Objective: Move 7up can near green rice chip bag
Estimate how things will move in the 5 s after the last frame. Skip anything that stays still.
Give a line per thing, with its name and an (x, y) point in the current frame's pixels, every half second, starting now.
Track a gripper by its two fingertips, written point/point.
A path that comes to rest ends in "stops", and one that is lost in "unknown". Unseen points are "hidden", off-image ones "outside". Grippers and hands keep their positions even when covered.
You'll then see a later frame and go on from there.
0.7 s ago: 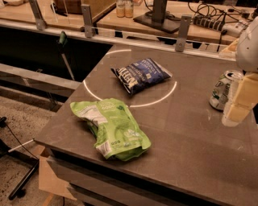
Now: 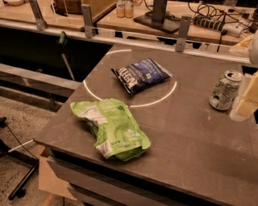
7up can: (227, 90) (227, 90) (227, 90) (227, 90) (227, 90) (222, 91) (216, 91) (206, 93) (195, 100) (188, 105) (187, 105)
robot gripper: (234, 118)/(230, 51) (239, 113)/(244, 54) (244, 107)/(256, 56) (241, 105)/(251, 65) (238, 103)/(246, 74) (218, 100)/(227, 83) (212, 99)/(222, 83) (203, 101)/(211, 85) (194, 109)/(200, 92) (188, 116)/(193, 98) (187, 116)/(192, 98)

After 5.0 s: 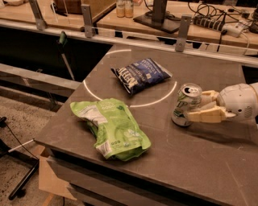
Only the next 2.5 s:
7up can: (187, 105) (172, 111) (160, 116) (150, 120) (145, 127) (146, 129)
green rice chip bag: (113, 128) (113, 128) (111, 128) (109, 128) (105, 129) (105, 129)
robot gripper: (187, 116)/(192, 98) (173, 123)/(178, 104) (162, 128)/(166, 108) (153, 134)/(155, 111) (150, 142)/(148, 112) (161, 153)/(151, 106)

